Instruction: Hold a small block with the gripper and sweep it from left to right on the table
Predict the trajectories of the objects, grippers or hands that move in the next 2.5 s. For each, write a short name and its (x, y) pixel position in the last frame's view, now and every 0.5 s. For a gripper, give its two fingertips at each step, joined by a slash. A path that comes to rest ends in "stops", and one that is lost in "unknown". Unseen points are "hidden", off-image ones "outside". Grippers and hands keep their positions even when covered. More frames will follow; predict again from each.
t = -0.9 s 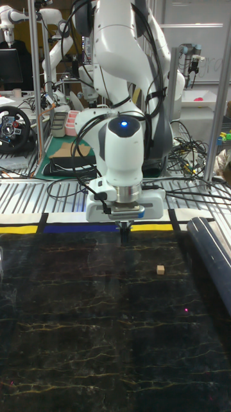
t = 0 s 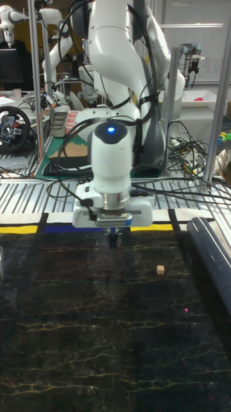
black two-finger gripper: (111, 248)/(115, 248) (96, 252)/(100, 252) (81, 255)/(85, 255) (70, 256)/(74, 256) (76, 250)/(80, 250) (81, 245)/(85, 245)

